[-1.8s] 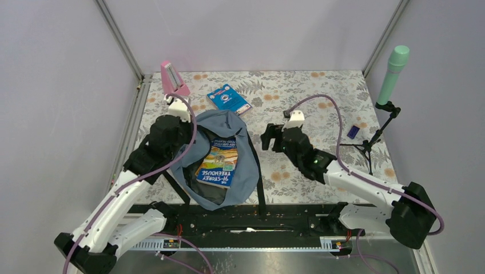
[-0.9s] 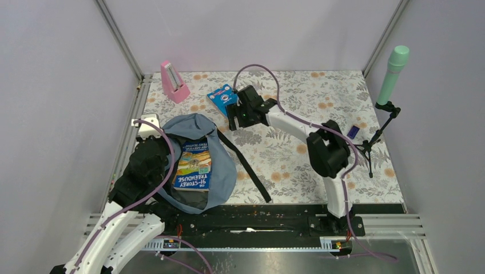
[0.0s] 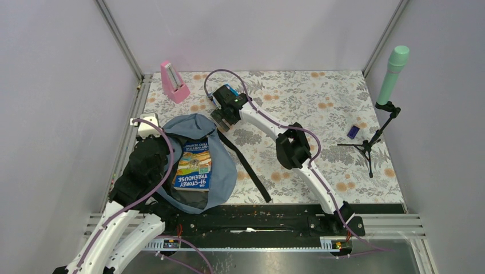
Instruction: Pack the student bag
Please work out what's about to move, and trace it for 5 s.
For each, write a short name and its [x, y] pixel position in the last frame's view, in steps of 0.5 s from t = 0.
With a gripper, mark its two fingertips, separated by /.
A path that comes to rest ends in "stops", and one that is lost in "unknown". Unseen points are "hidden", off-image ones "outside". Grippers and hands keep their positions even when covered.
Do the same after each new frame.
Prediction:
blue paperback book: [229, 101] [229, 101] [229, 100] [238, 111] [253, 131] [261, 144] [262, 145] [262, 143] [257, 147] [253, 151] [253, 153]
robot's left gripper: [163, 131]/[163, 131] [162, 131]/[162, 131] [161, 132]/[161, 132] [162, 132]/[162, 132] [162, 131]/[162, 131] [162, 131]/[162, 131] [163, 131]/[163, 131] [163, 131]/[163, 131] [152, 129]/[175, 125] [182, 119]/[206, 120] [226, 124]/[246, 122]
robot's right gripper: [228, 128]/[240, 115] [229, 127]/[236, 116] [233, 120]/[233, 120] [240, 124]/[240, 124] [266, 156]/[266, 156] [257, 165]/[269, 155] [256, 165]/[267, 154] [261, 157]/[261, 157] [257, 157]/[257, 157] stops

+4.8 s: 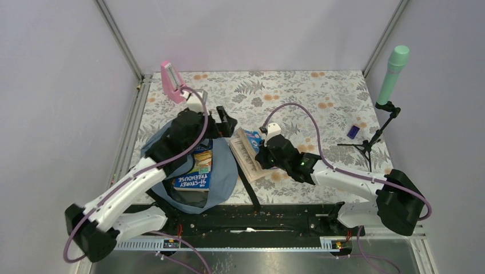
blue paperback book: [252, 153] [253, 153] [253, 153] [255, 151] [258, 147] [253, 130] [254, 134] [257, 136] [268, 137] [288, 151] [281, 166]
robot's left gripper: [215, 120]/[236, 120] [237, 133]/[255, 128] [239, 140]/[257, 134] [251, 140]/[252, 139] [250, 138]/[251, 138] [243, 119]/[244, 119] [240, 123]/[241, 124] [239, 125]/[239, 126] [205, 125]/[225, 129] [178, 154]/[199, 152] [173, 160]/[196, 154]
robot's right gripper: [257, 157]/[257, 157] [257, 156]/[257, 156] [257, 156]/[257, 156] [256, 156]/[258, 155] [272, 141]/[288, 138] [273, 142]/[284, 136] [263, 143]/[267, 136] [260, 138]/[260, 136] [275, 137]/[277, 136] [291, 152]/[295, 151] [284, 168]/[287, 168]

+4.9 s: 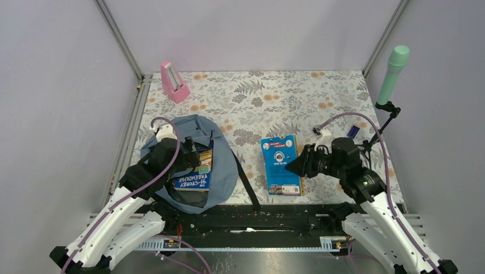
blue-grey backpack: [190, 163] [190, 163] [190, 163] [195, 164] [204, 164] [209, 164] stops
blue paperback book: [282, 165] [267, 175] [243, 182] [232, 176] [231, 172] [227, 170] [220, 169] [213, 168] stops
colourful Treehouse book: [193, 164] [193, 164] [193, 164] [198, 165] [206, 166] [211, 166] [212, 166] stops
robot's left gripper: [175, 160]/[198, 155] [171, 159]/[185, 154] [180, 157]/[180, 157] [194, 155]/[195, 155] [205, 149]/[205, 149] [206, 144]/[206, 144] [206, 149]/[206, 149] stops
robot's right gripper: [286, 166]/[289, 165] [274, 171]/[276, 171] [248, 179]/[250, 179] [233, 172]/[235, 173] [227, 163]/[229, 164] [237, 172]/[239, 174] [222, 170]/[225, 172] [213, 166]/[216, 166] [212, 163]/[223, 162] [235, 163]/[251, 157] [233, 167]/[250, 161]

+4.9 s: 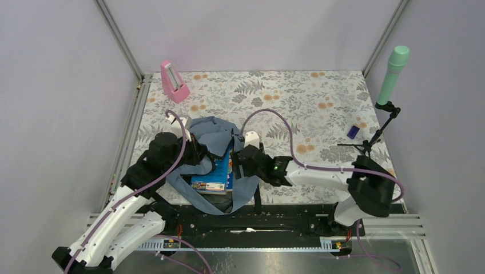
blue-grey backpack: [212, 164] [212, 164] [213, 164] [234, 160] [242, 160] [242, 160] [242, 160] [242, 160] [242, 160] [243, 159] [248, 159]
blue paperback book: [212, 167] [212, 167] [213, 167] [239, 161] [248, 165] [249, 165] [247, 164] [246, 164] [246, 164] [248, 163] [253, 163]
colourful Treehouse book: [215, 167] [215, 167] [216, 167] [243, 160] [255, 162] stops
robot's left gripper: [208, 149]/[209, 149] [208, 150]/[208, 150] [209, 151]/[209, 151] [226, 140]/[226, 140] [243, 149]/[243, 150] [242, 147]/[242, 147] [241, 147]/[241, 147] [240, 146]/[240, 146] [239, 146]/[239, 146] [233, 133]/[233, 133] [244, 145]/[245, 146]
robot's right gripper: [235, 168]/[251, 162] [235, 163]/[247, 159] [245, 161]/[245, 161] [265, 136]/[265, 136] [267, 135]/[278, 134] [269, 160]/[285, 159] [263, 161]/[278, 159] [274, 161]/[286, 160] [273, 163]/[284, 162] [274, 142]/[274, 142] [281, 155]/[288, 154]

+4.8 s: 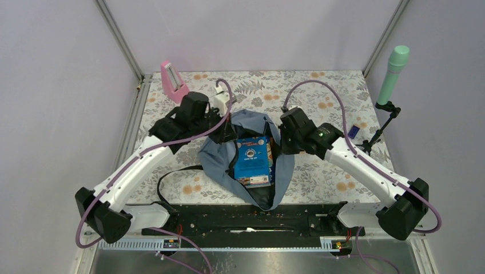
robot's left gripper: [238, 137]/[238, 137] [242, 143]/[254, 157] [201, 141]/[218, 139] [194, 158]/[208, 151] [198, 161]/[210, 154] [202, 164]/[212, 159] [203, 163]/[210, 160] stops
robot's right gripper: [280, 149]/[281, 149] [289, 147]/[308, 148] [272, 156]/[287, 148] [220, 182]/[230, 170] [226, 192]/[236, 184] [230, 191]/[237, 186] [228, 183]/[234, 180] [232, 184]/[233, 183] [232, 182]/[233, 181] [234, 183]/[234, 183] [242, 182]/[242, 182]

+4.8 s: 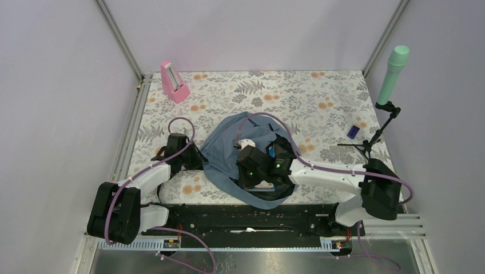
blue-grey backpack: [252, 160] [251, 159] [249, 155] [245, 147] [244, 145] [244, 145] [244, 145] [245, 144] stops
blue paperback book: [256, 167] [256, 167] hidden [252, 152] [252, 152] [252, 152] [252, 152] hidden hidden hidden hidden
robot's left gripper: [205, 162]/[207, 161] [204, 159]/[206, 158] [202, 150]/[203, 149] [200, 139]/[201, 138] [193, 130]/[211, 126] [236, 152]/[250, 166] [249, 158]/[262, 175] [255, 162]/[256, 164] [252, 161]/[252, 161] [245, 161]/[245, 161] [240, 162]/[240, 162]
robot's right gripper: [240, 183]/[240, 183] [250, 180]/[250, 180] [264, 175]/[264, 175] [271, 169]/[271, 169] [270, 168]/[270, 168] [270, 167]/[270, 167] [270, 167]/[270, 167] [278, 161]/[278, 161] [287, 154]/[287, 154] [291, 148]/[291, 148] [292, 143]/[292, 143]

